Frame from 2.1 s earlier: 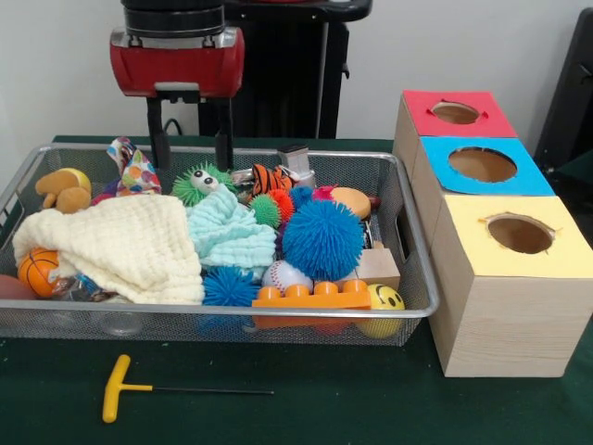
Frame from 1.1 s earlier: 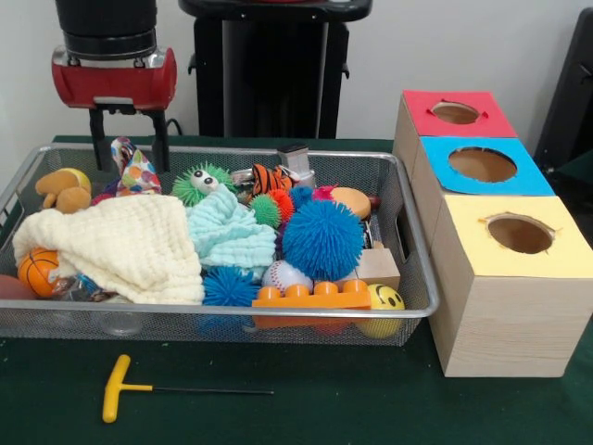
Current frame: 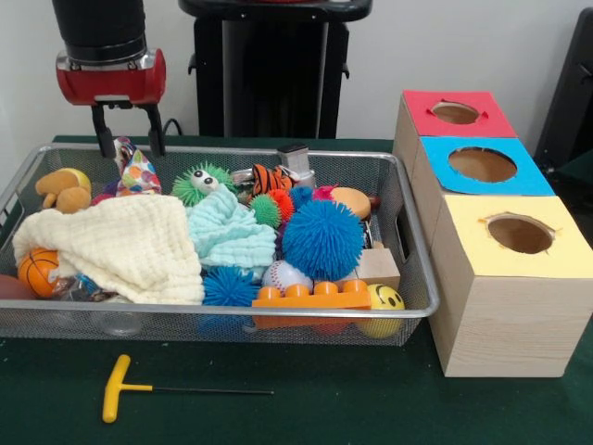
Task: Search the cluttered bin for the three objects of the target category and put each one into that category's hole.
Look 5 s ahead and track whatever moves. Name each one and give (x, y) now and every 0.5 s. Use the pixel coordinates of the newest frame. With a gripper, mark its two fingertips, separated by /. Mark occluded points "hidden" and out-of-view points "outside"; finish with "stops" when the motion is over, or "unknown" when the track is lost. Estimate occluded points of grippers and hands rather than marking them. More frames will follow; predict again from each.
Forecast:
gripper: (152, 159)/(115, 161) (158, 157)/(122, 159) (159, 161)/(124, 163) (172, 174)/(139, 177) (182, 183)/(150, 187) (165, 182)/(132, 186) (161, 182)/(128, 186) (156, 182)/(124, 185) (134, 178)/(103, 180) (129, 174)/(98, 176) (146, 167)/(115, 170)

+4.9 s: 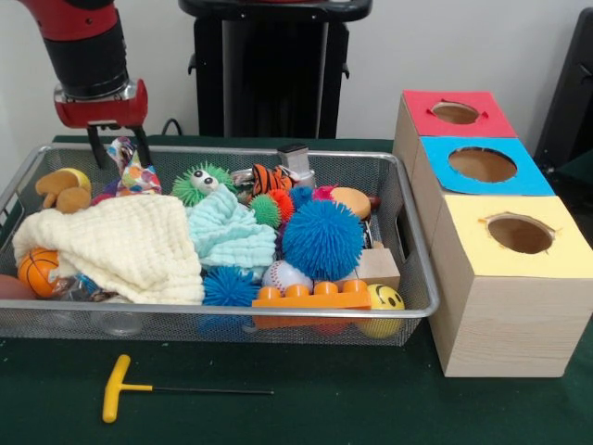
crumpled polka-dot paper: (134, 174) (138, 174) (144, 177) (146, 182) (147, 185) (160, 176) (188, 151) (284, 116) (412, 80) (483, 72) (491, 119)
gripper: (140, 170)/(109, 172) (161, 161)/(132, 165) (175, 167)/(146, 171) (183, 174)/(155, 179) (171, 187)/(171, 187) (174, 183)/(174, 183) (211, 138)/(211, 138) (296, 89)/(296, 89) (410, 43)/(410, 43) (488, 32)/(488, 32) (498, 78)/(498, 78)

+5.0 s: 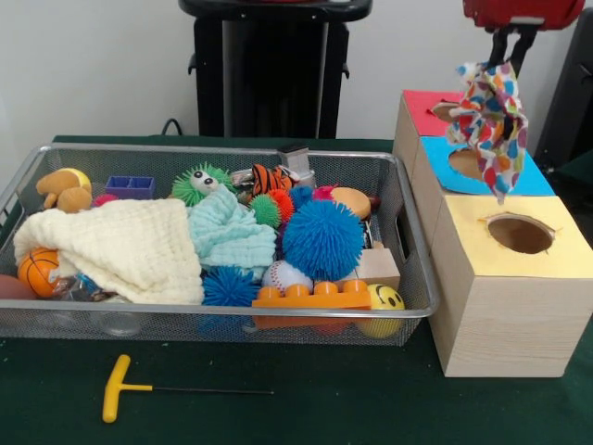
crumpled polka-dot paper: (490, 125) (478, 170) (484, 186) (501, 194) (512, 203) (519, 210) (523, 212) (522, 214) (529, 218) (537, 219) (539, 219)
gripper: (497, 96)/(497, 96) (485, 141)/(485, 141) (491, 158)/(491, 158) (509, 173)/(509, 173) (516, 187)/(516, 187) (524, 193)/(524, 193) (545, 192)/(545, 192) (576, 191)/(540, 194) (581, 193)/(545, 195) outside/(564, 171) outside/(573, 107)

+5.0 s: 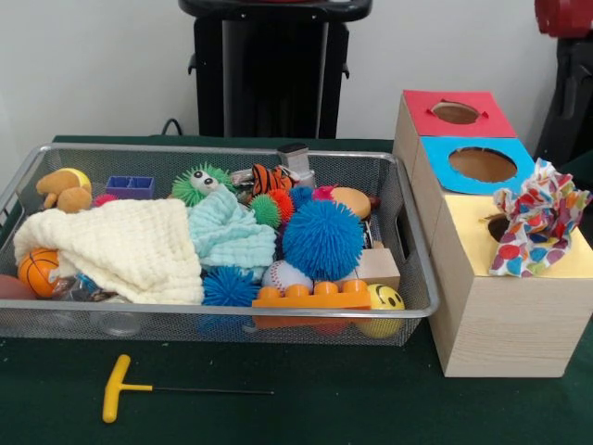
crumpled polka-dot paper: (539, 219) (539, 219) (539, 219) (539, 219) (539, 219) (539, 219) (539, 219) (539, 221) (537, 218) (529, 204) (526, 201)
gripper: outside/(574, 120) outside/(582, 71) (582, 76)/(582, 76) (558, 109)/(558, 109) (526, 142)/(526, 142) (521, 153)/(521, 153) (542, 150)/(542, 150) (544, 164)/(544, 164) (527, 194)/(527, 194) (536, 195)/(536, 195) (548, 192)/(548, 192)

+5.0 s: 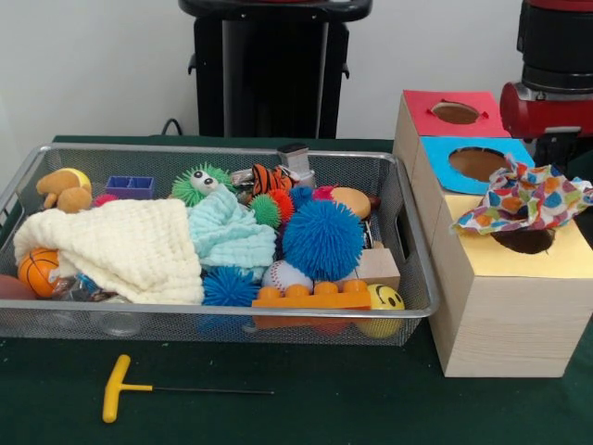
gripper: (545, 193)/(545, 193) (548, 192)/(548, 192) (556, 171)/(556, 171) (551, 137)/(551, 137) (555, 130)/(555, 130) (561, 152)/(561, 152) (533, 191)/(533, 191) (512, 210)/(512, 210) (532, 186)/(532, 186) (551, 174)/(551, 174) (536, 208)/(536, 208)

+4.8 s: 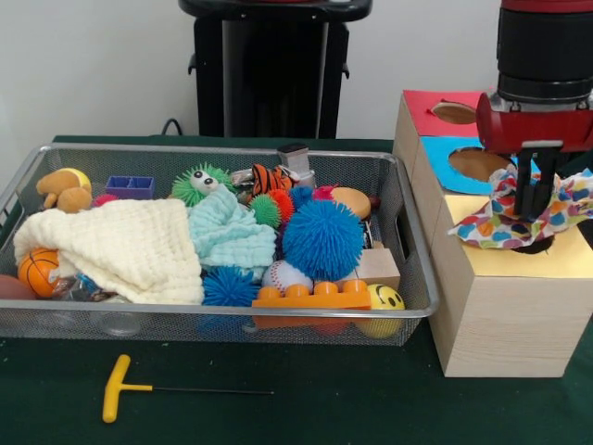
gripper: (533, 211)/(533, 211) (529, 217)/(529, 217) (526, 221)/(526, 221) (517, 235)/(517, 235) (517, 242)/(517, 242) (516, 256)/(516, 256) (516, 256)/(516, 256) (532, 212)/(532, 212) (540, 140)/(540, 140) (523, 118)/(523, 118) (500, 130)/(500, 130)

